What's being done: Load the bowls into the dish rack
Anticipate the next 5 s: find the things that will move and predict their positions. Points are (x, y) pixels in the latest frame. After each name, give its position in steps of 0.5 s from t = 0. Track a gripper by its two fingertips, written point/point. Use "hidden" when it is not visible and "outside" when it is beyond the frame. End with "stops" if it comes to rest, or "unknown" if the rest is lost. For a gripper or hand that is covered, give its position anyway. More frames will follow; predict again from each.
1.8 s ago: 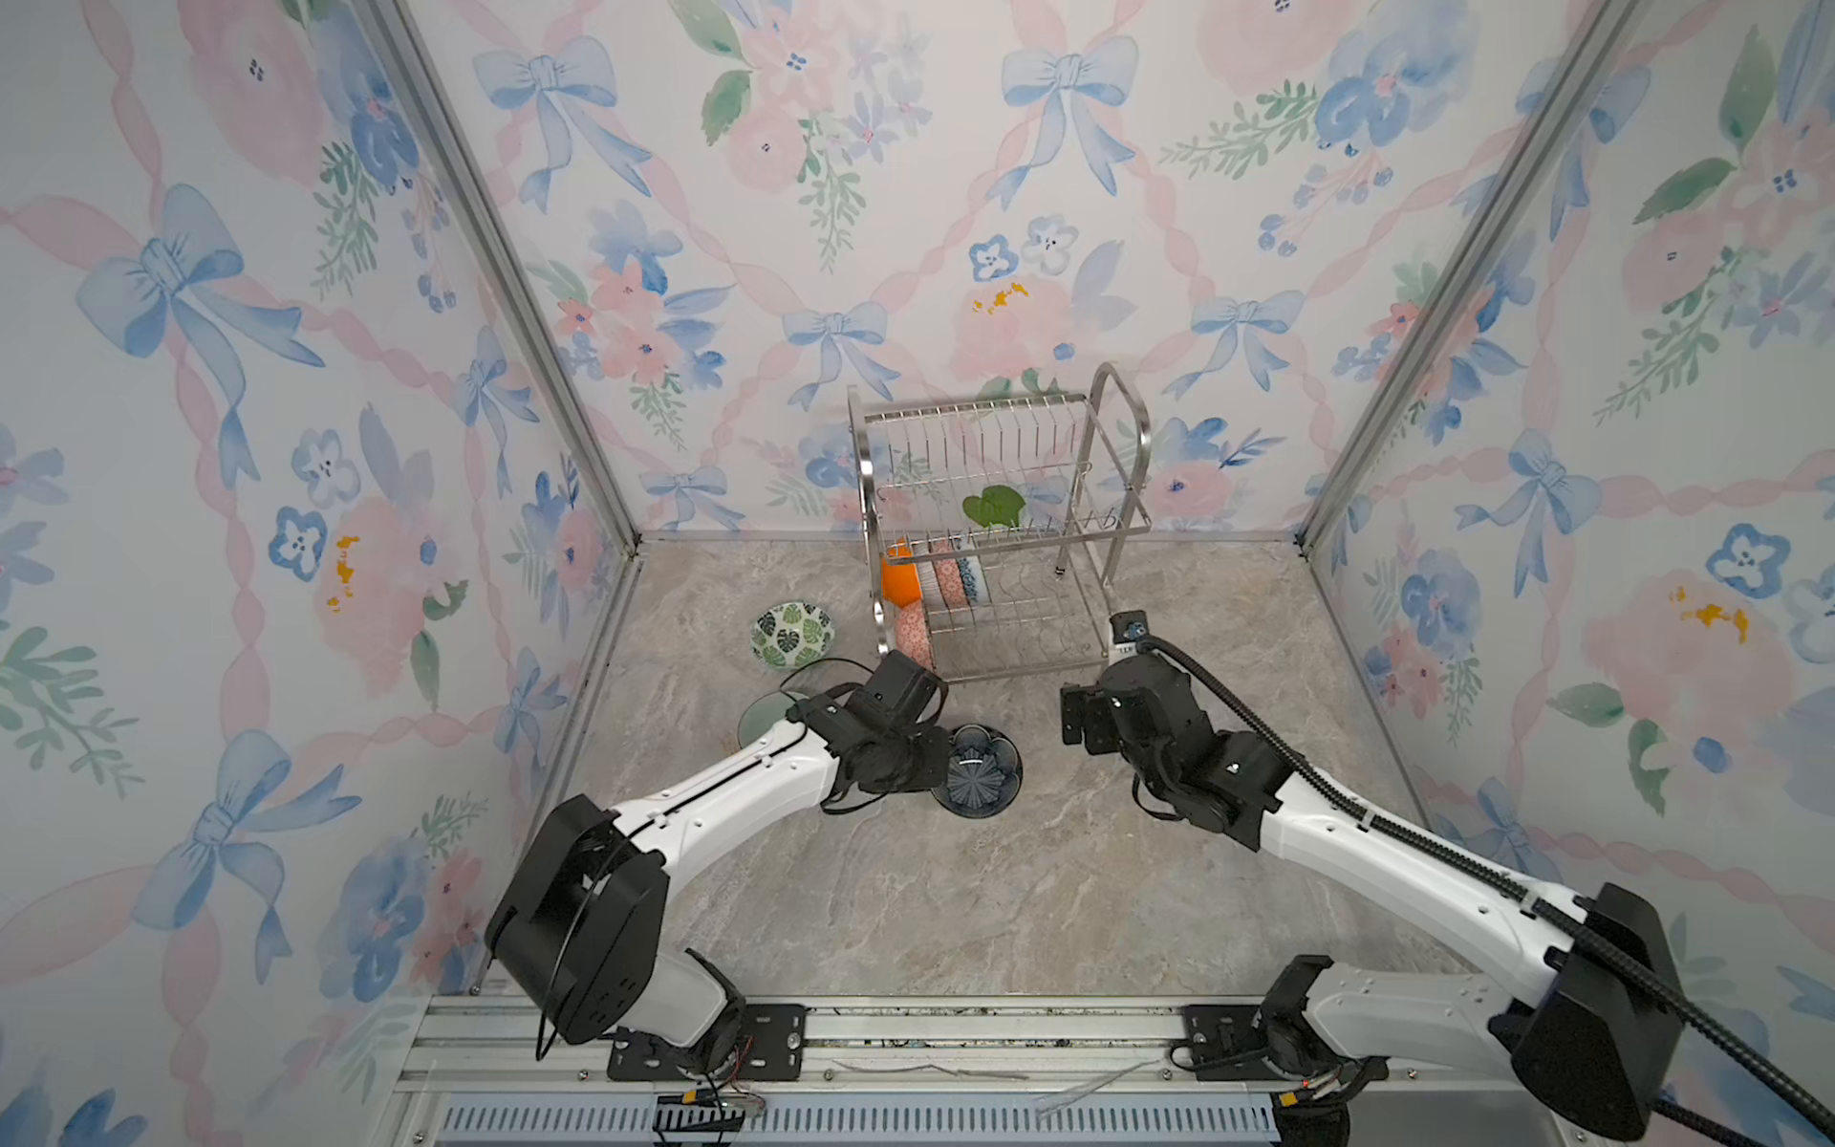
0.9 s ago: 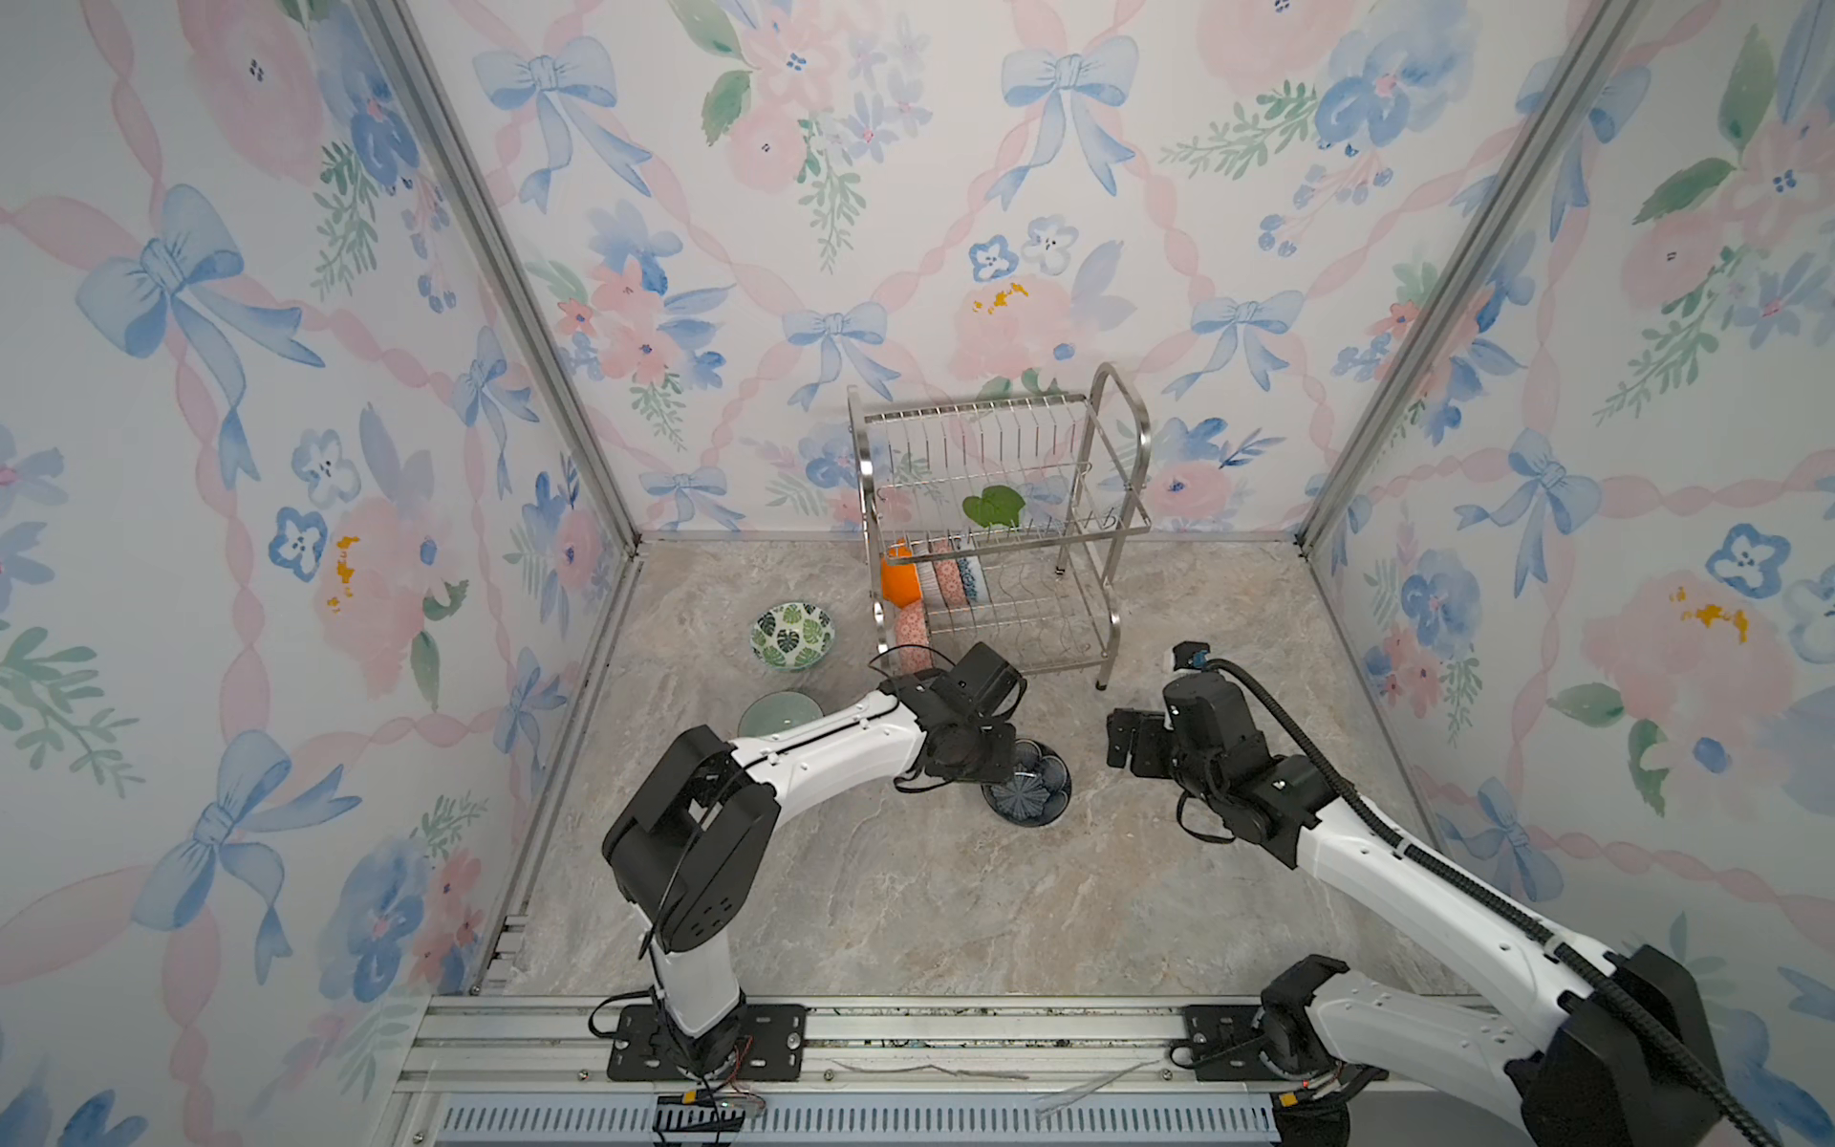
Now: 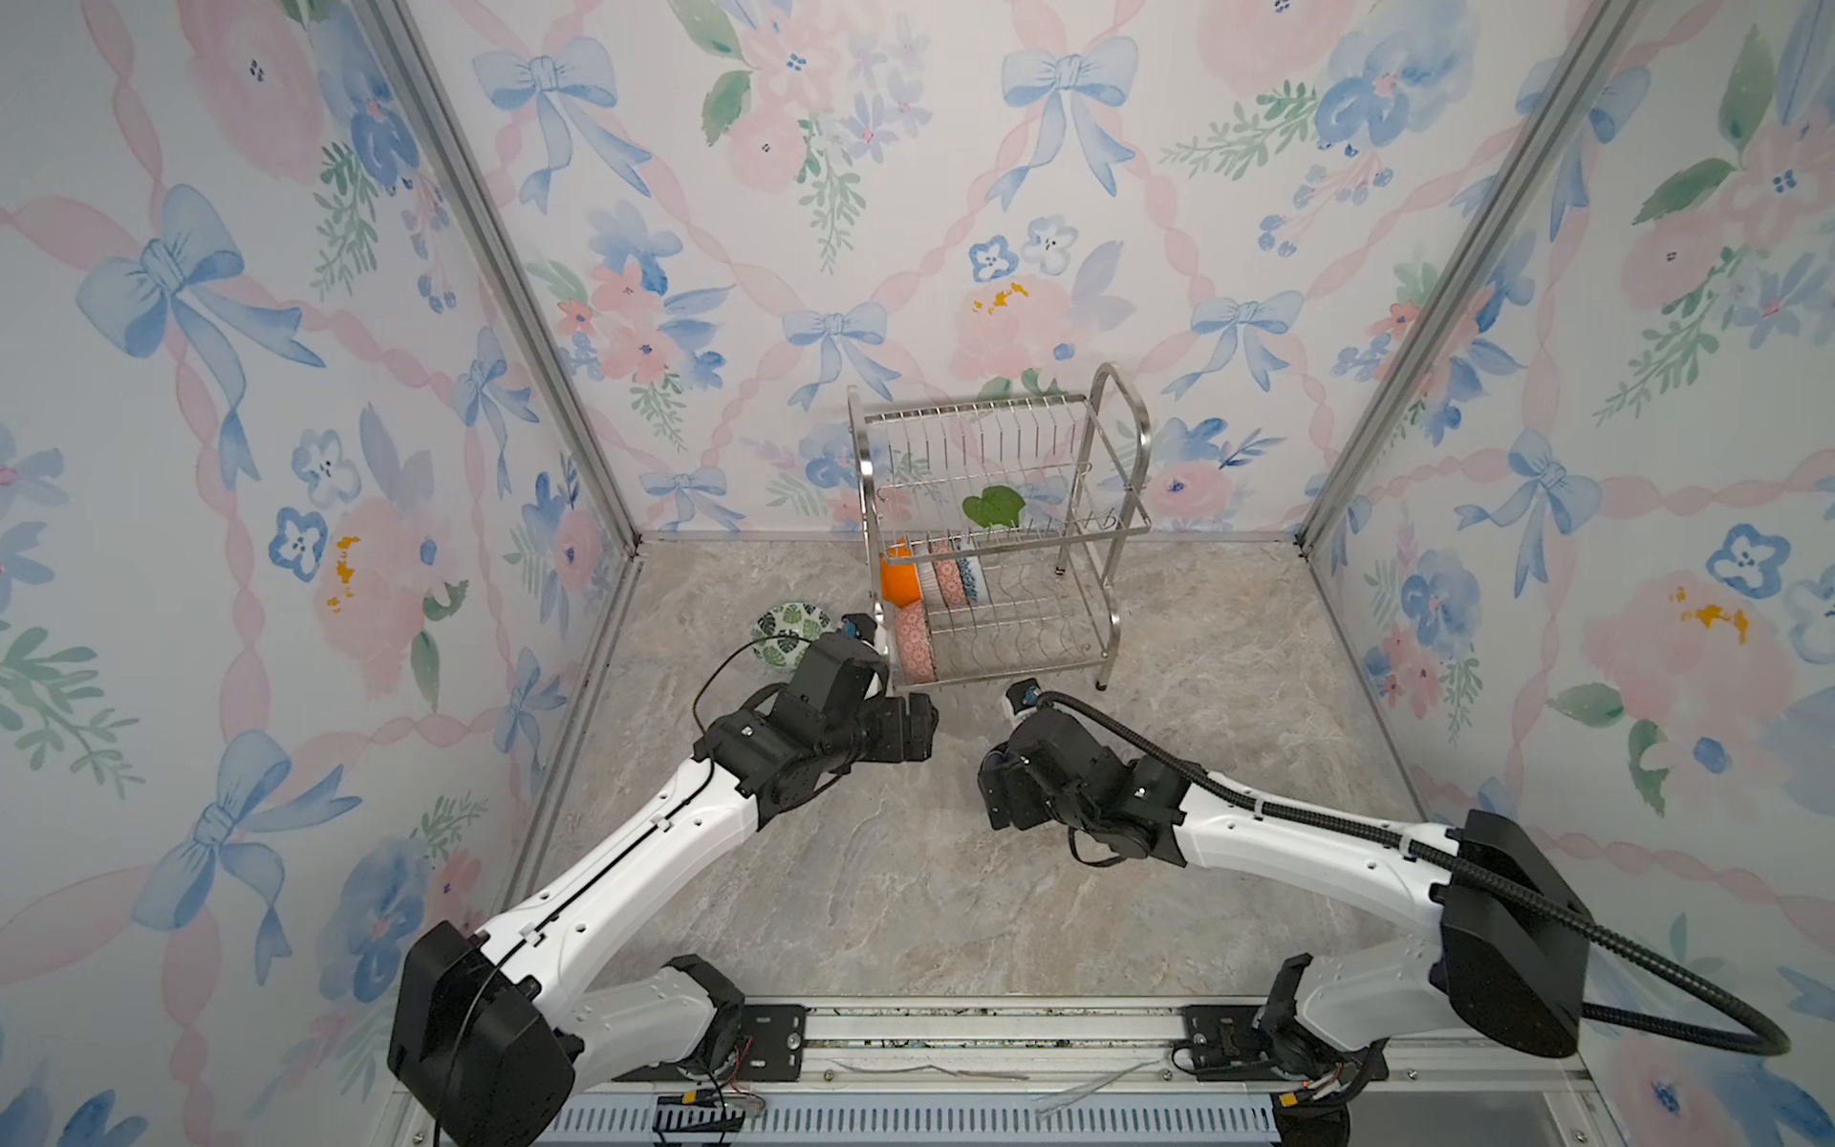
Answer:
dark blue patterned bowl: hidden hidden hidden hidden hidden (1041, 661) (1002, 639) (978, 634) (959, 630) stops
robot's left gripper: (868, 717)/(937, 717) (851, 730)/(924, 731) (839, 724)/(913, 724) (827, 714)/(903, 713) (856, 710)/(928, 718) (894, 706)/(959, 718) (902, 711)/(965, 723) (898, 708)/(961, 720) stops
robot's right gripper: (981, 783)/(1045, 758) (958, 797)/(1000, 779) (970, 796)/(993, 785) (985, 791)/(993, 788) (985, 748)/(990, 746) (1008, 658)/(1013, 657) (974, 641)/(978, 640) (954, 627)/(957, 626) (933, 629)/(936, 629) stops

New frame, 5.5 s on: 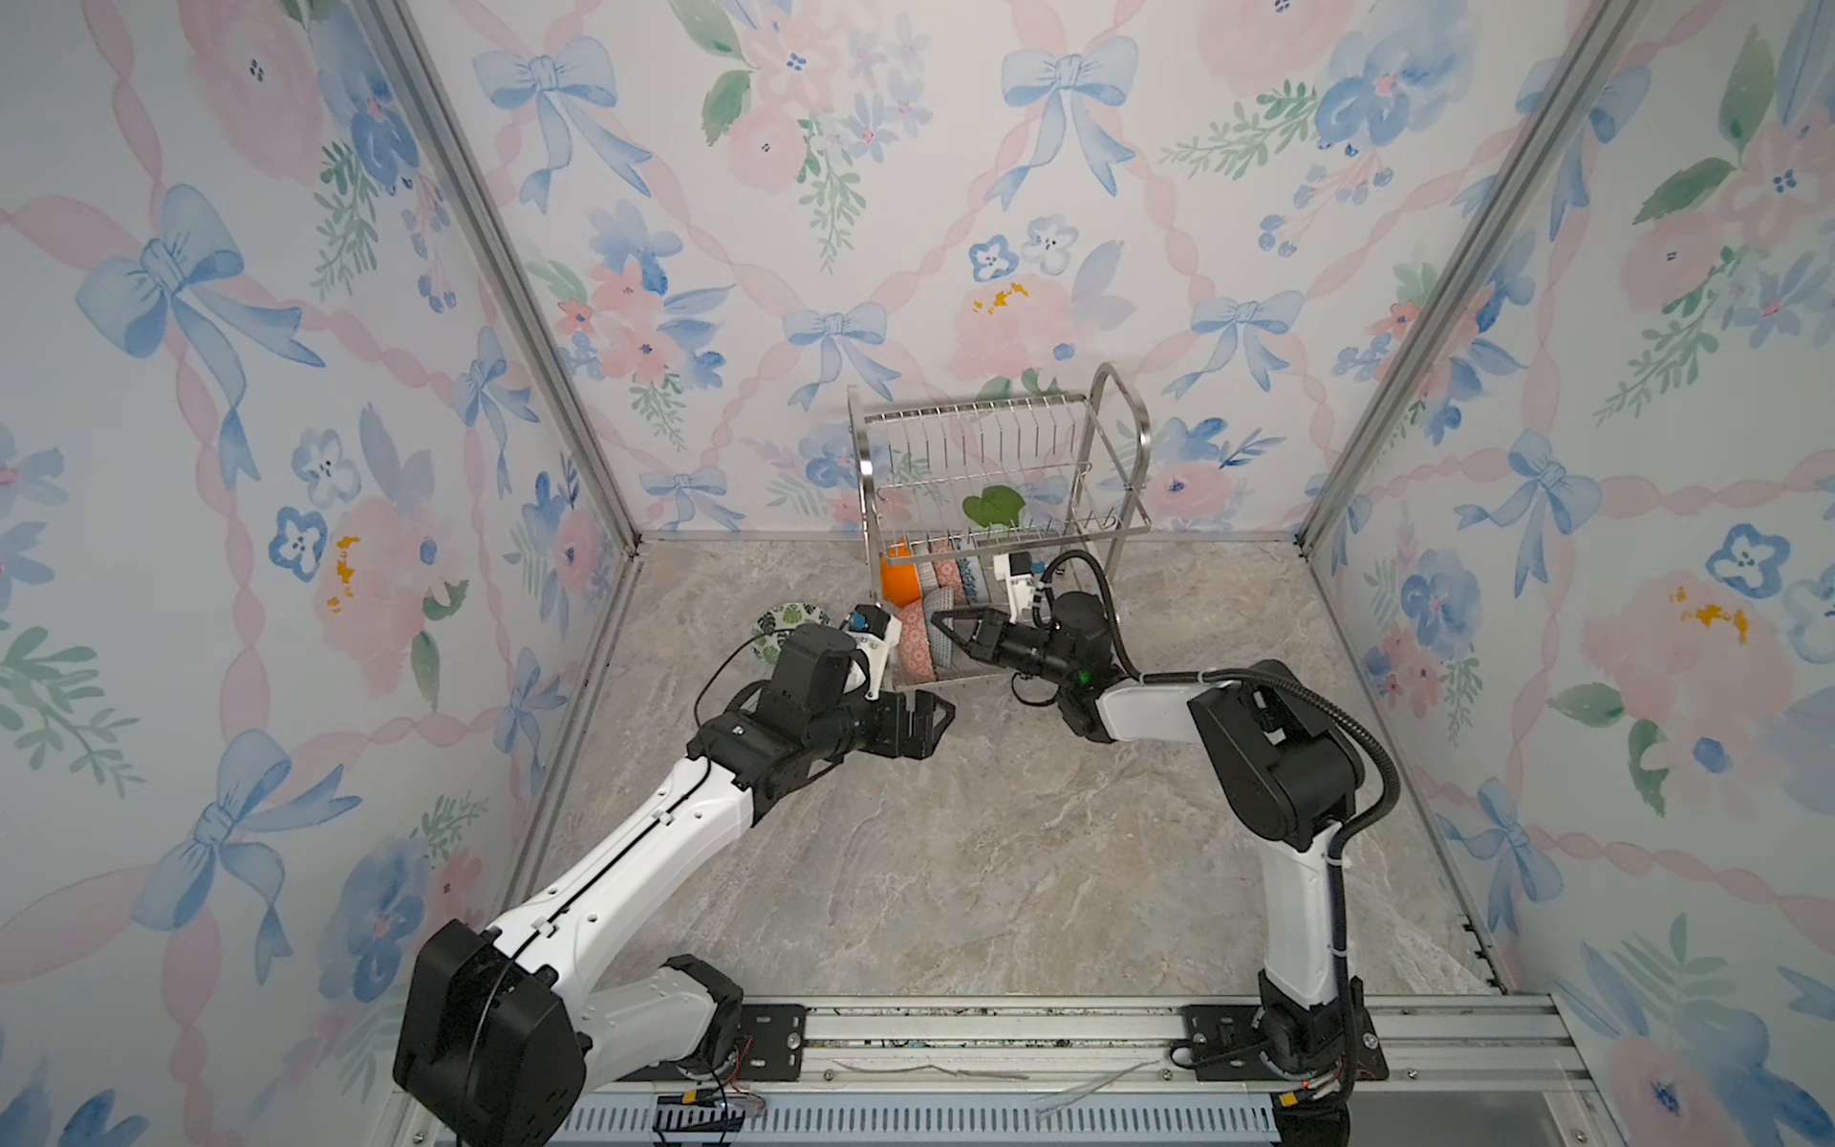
robot's left gripper: (889, 701)/(953, 712) (886, 700)/(951, 712) (886, 700)/(951, 712) (886, 700)/(951, 712) (886, 701)/(951, 712) (886, 701)/(951, 712) (886, 700)/(951, 712) (885, 699)/(950, 711) (883, 698)/(948, 709) (872, 695)/(938, 703) (795, 695)/(865, 684)
robot's right gripper: (935, 615)/(937, 616) (935, 617)/(937, 618) (939, 616)/(940, 617) (939, 622)/(940, 622) (937, 629)/(938, 630) (936, 631)/(938, 632) (929, 634)/(932, 635) (929, 639)/(934, 640) (933, 636)/(939, 637) (943, 641)/(950, 642) (955, 653)/(971, 650)

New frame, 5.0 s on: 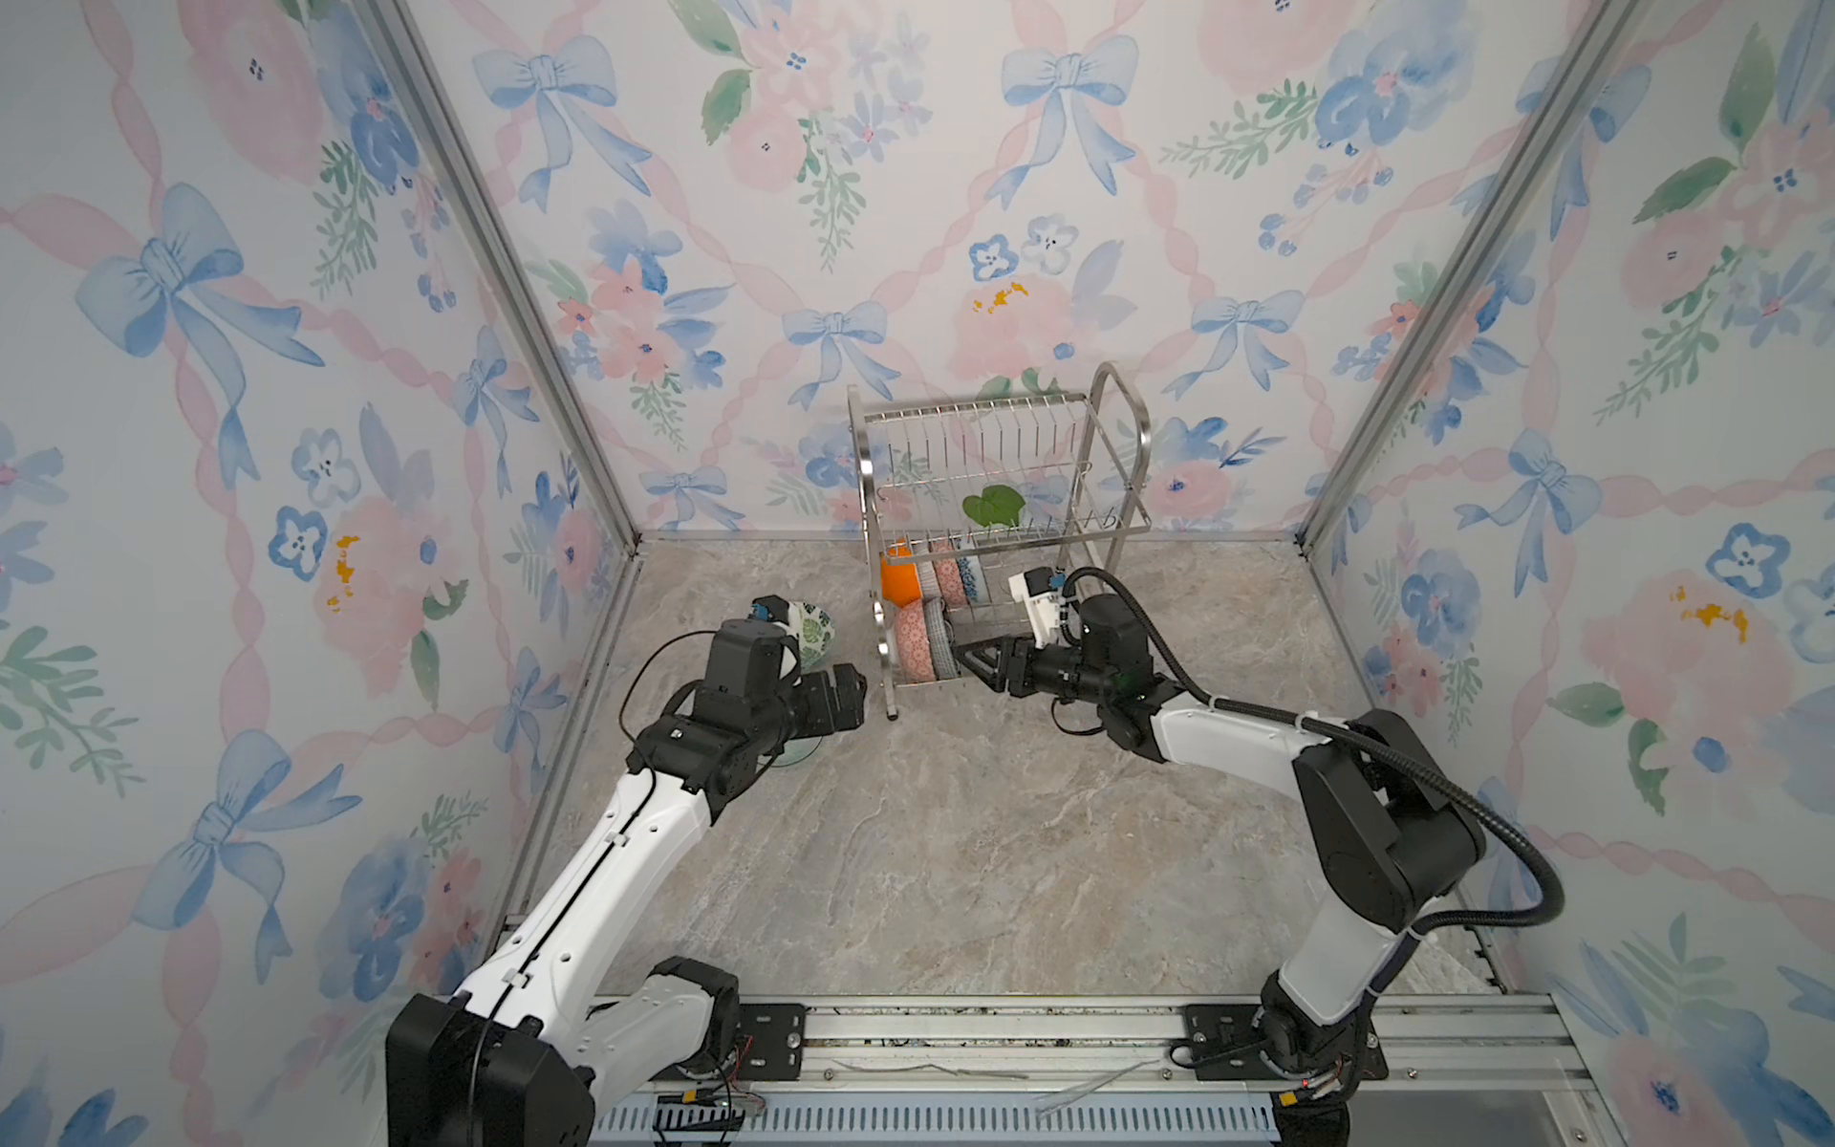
pale green bowl: (780, 725) (780, 725) (780, 725) (780, 725) (791, 733) (851, 743) (952, 758) (997, 770) stops
robot's left gripper: (795, 695)/(866, 684) (708, 742)/(769, 701) (725, 783)/(767, 747) (746, 773)/(770, 752) (758, 762)/(760, 760) (808, 766)/(811, 765) (928, 762)/(931, 762) (961, 766)/(964, 766) (957, 759)/(976, 760) (928, 716)/(969, 717) (859, 703)/(930, 702)
robot's right gripper: (955, 653)/(971, 650) (951, 685)/(1001, 656) (939, 728)/(990, 685) (939, 727)/(990, 684) (937, 730)/(988, 686) (956, 732)/(1010, 691) (1025, 703)/(1086, 678) (1031, 721)/(1092, 696) (1029, 726)/(1091, 700) (1022, 738)/(1084, 710) (959, 776)/(1018, 738)

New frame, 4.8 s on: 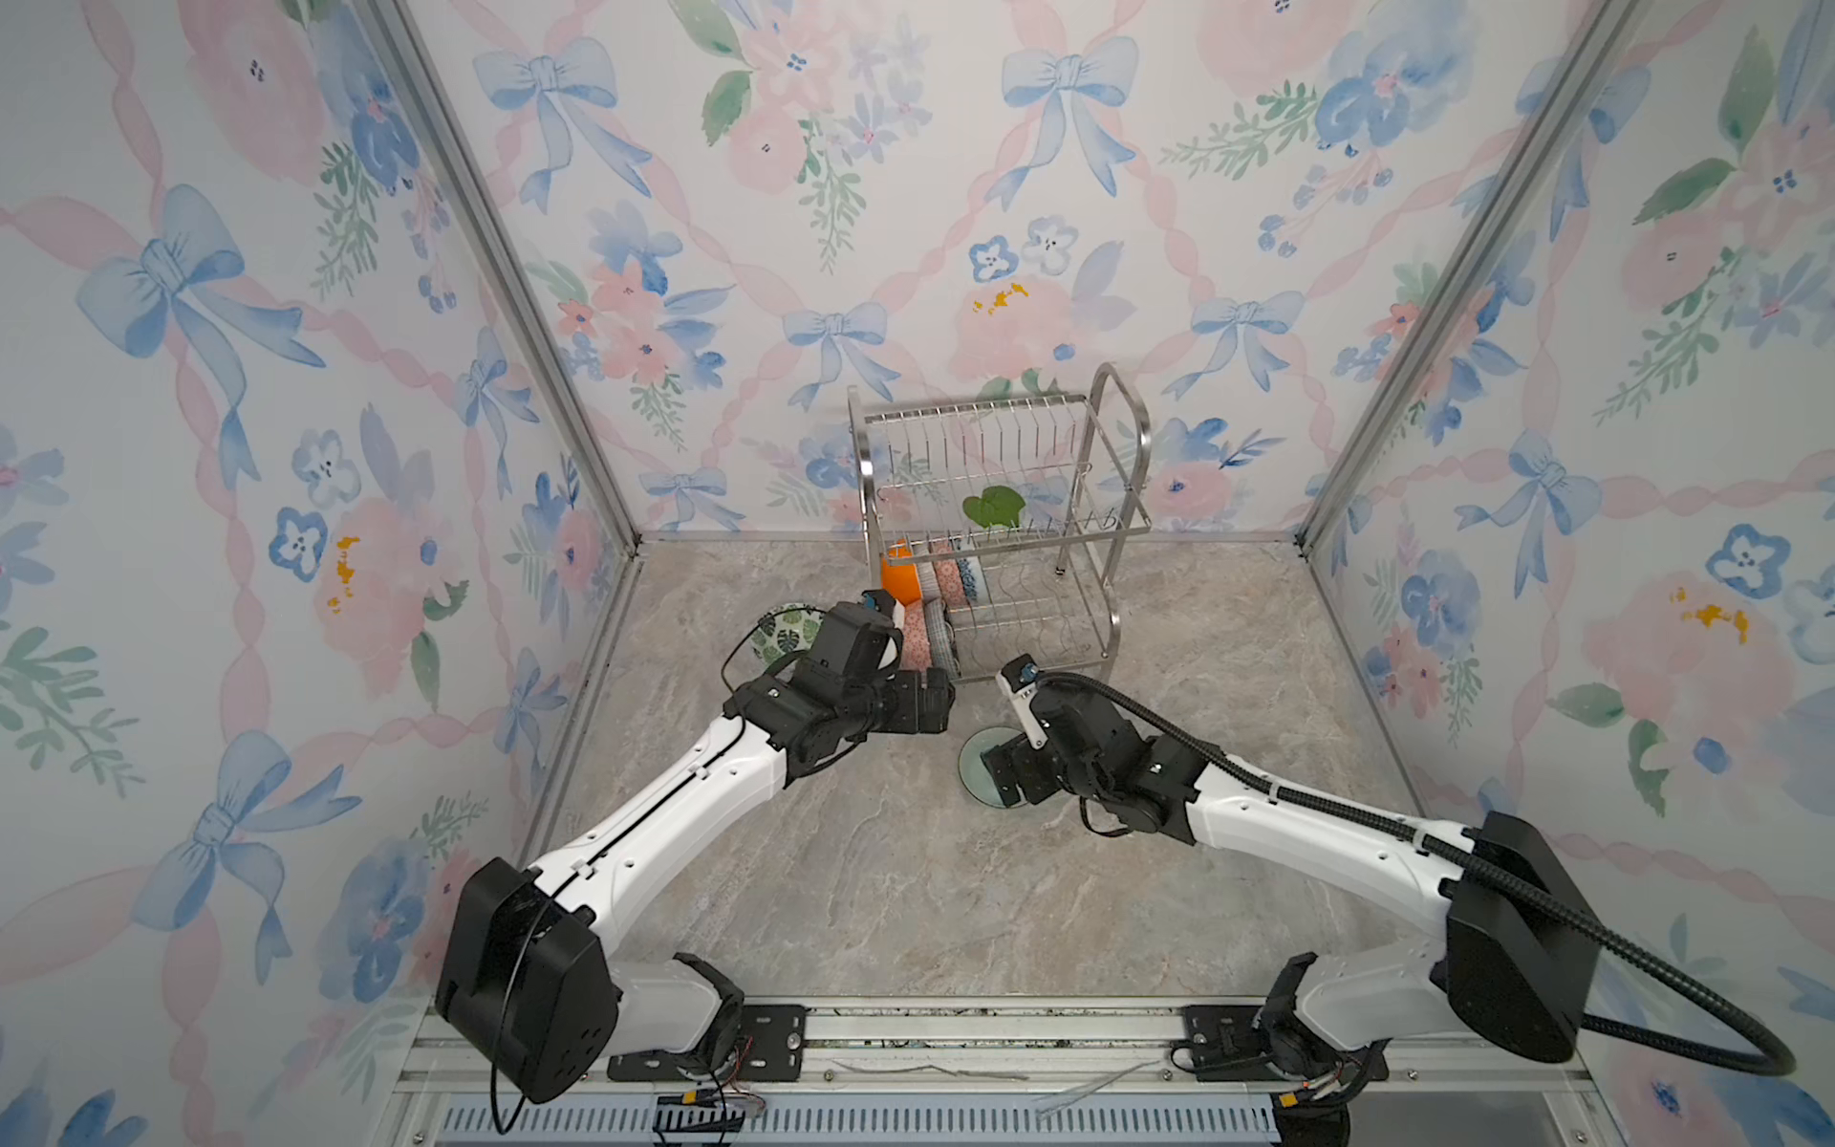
pale green bowl: (1001, 766) hidden hidden hidden hidden hidden (1017, 643) (997, 631) (982, 631) stops
robot's left gripper: (883, 693)/(954, 695) (825, 727)/(896, 719) (826, 781)/(889, 768) (850, 786)/(902, 770) (851, 788)/(902, 771) (887, 756)/(943, 749) (905, 724)/(962, 721) stops
robot's right gripper: (984, 759)/(1043, 722) (953, 798)/(1012, 760) (947, 798)/(999, 769) (955, 787)/(977, 775) (975, 768)/(980, 765) (1015, 673)/(1019, 673) (994, 644)/(997, 644) (979, 620)/(981, 621) (962, 617)/(964, 618) stops

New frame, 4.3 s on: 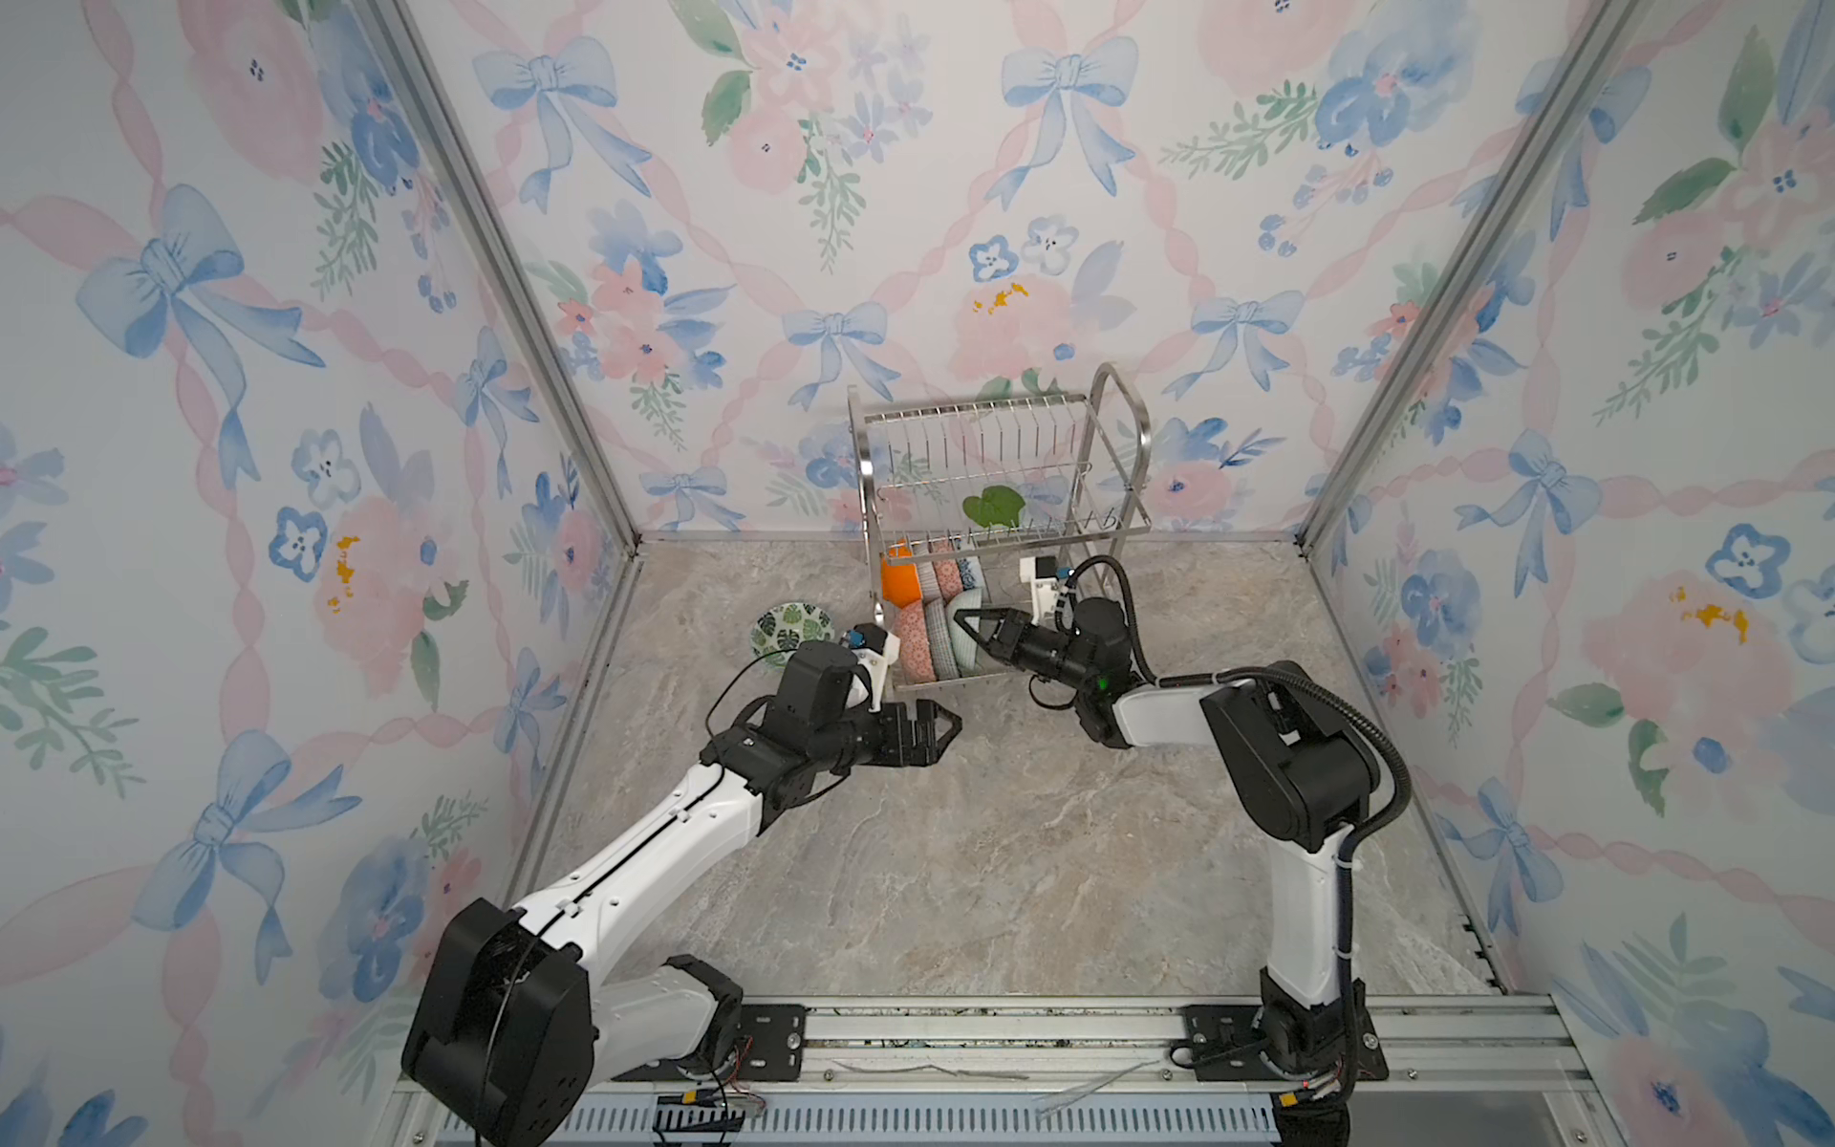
green leaf-patterned bowl: (791, 634) (791, 634) (791, 634) (791, 634) (791, 634) (791, 634) (791, 634) (791, 634) (791, 634) (790, 637) (842, 683)
robot's left gripper: (901, 724)/(960, 724) (898, 725)/(958, 726) (896, 724)/(956, 725) (894, 722)/(955, 723) (890, 719)/(952, 721) (821, 704)/(883, 686) (739, 680)/(797, 637) (733, 682)/(773, 640) (749, 664)/(771, 640) (760, 655)/(762, 653) (772, 701)/(775, 699)
robot's right gripper: (957, 614)/(959, 615) (956, 618)/(957, 619) (957, 624)/(959, 625) (956, 628)/(960, 629) (958, 626)/(964, 627) (976, 630)/(985, 631) (978, 654)/(1001, 645) (932, 735)/(985, 691) stops

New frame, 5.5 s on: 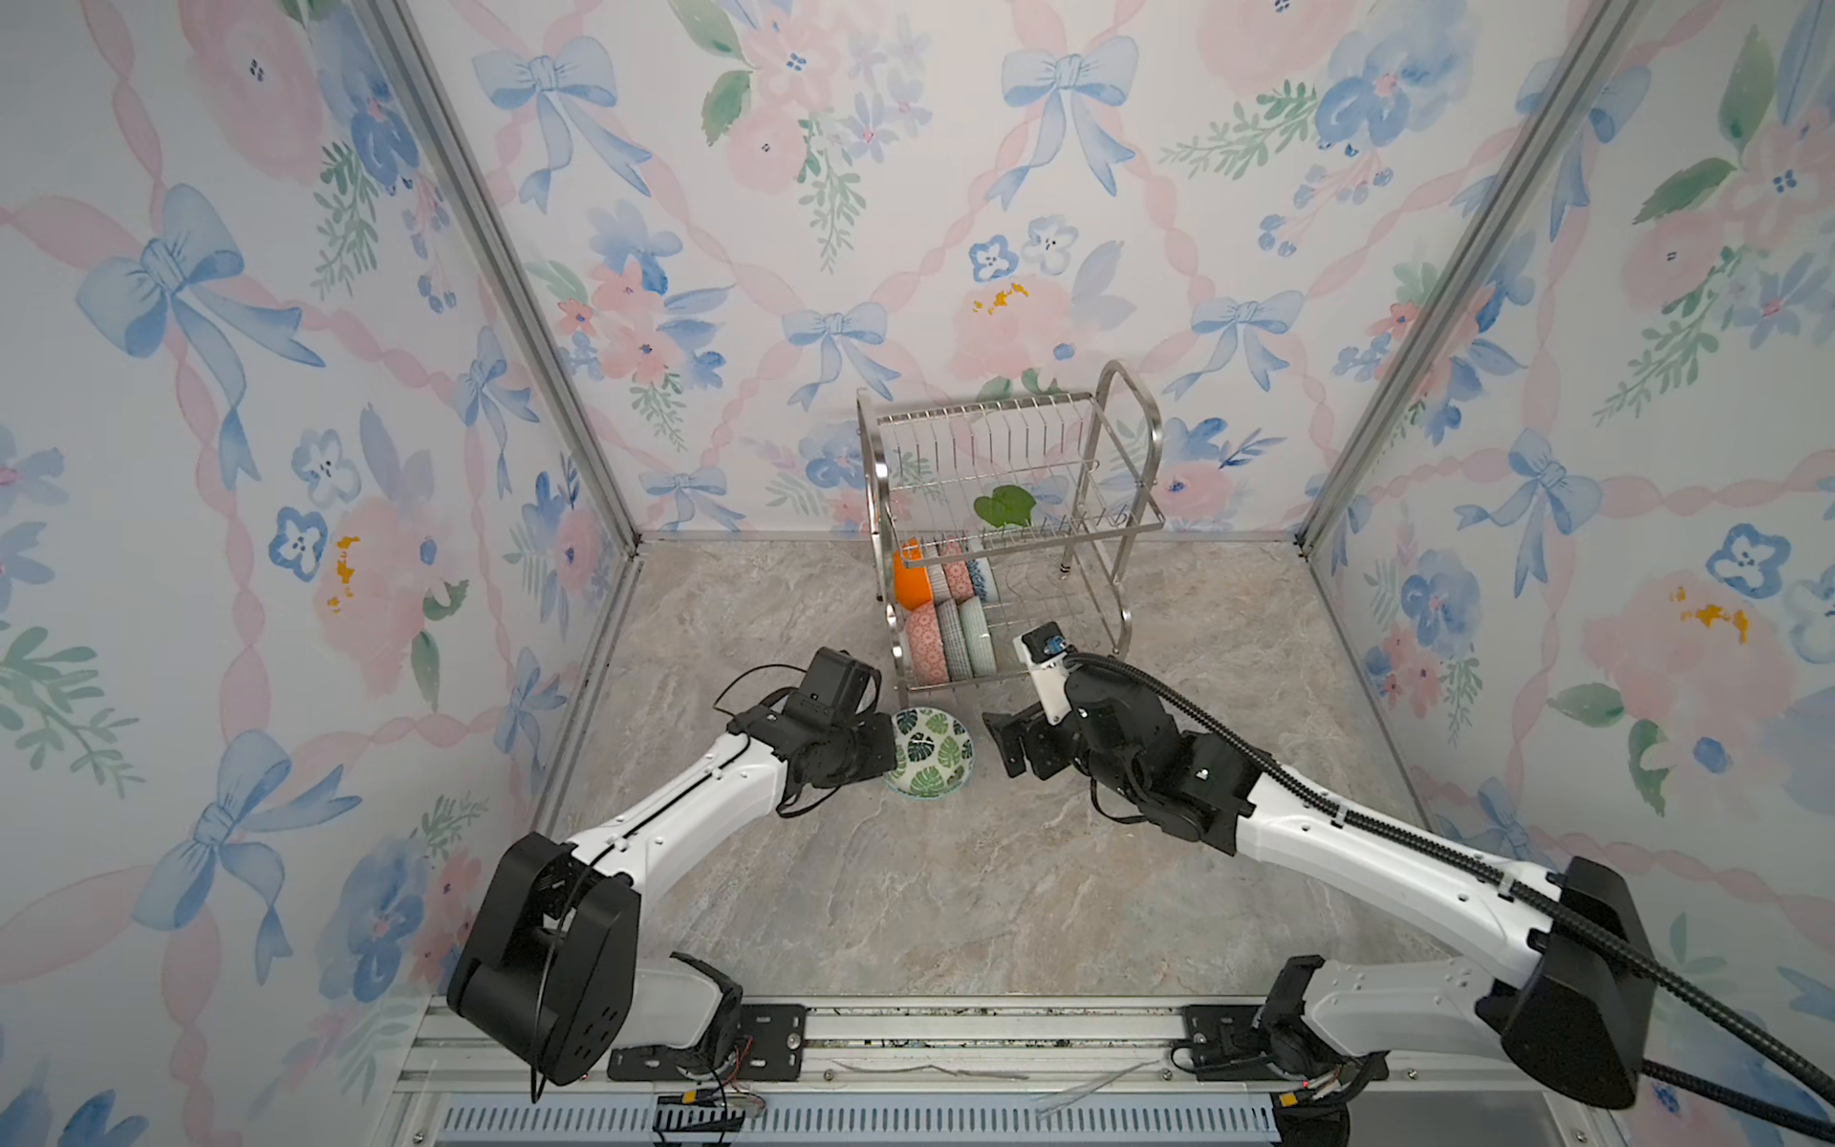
green leaf-patterned bowl: (926, 751) (985, 792) (1007, 798) (1015, 800) hidden hidden hidden hidden hidden (1072, 660) (1057, 646)
robot's left gripper: (882, 754)/(885, 753) (939, 788)/(943, 788) (978, 791)/(986, 791) (973, 775)/(1008, 779) (933, 719)/(1004, 727) (827, 696)/(903, 692) (820, 750)/(886, 738) (833, 751)/(896, 737) (860, 756)/(923, 749) (906, 732)/(970, 734) (936, 718)/(1001, 723)
robot's right gripper: (987, 717)/(1051, 681) (1037, 717)/(1104, 689) (1044, 752)/(1109, 725) (1046, 756)/(1111, 730) (1037, 757)/(1103, 728) (968, 802)/(1028, 763) (967, 826)/(999, 807) (978, 795)/(983, 792) (1008, 780)/(1012, 778) (1050, 686)/(1053, 686) (1038, 638)/(1041, 638)

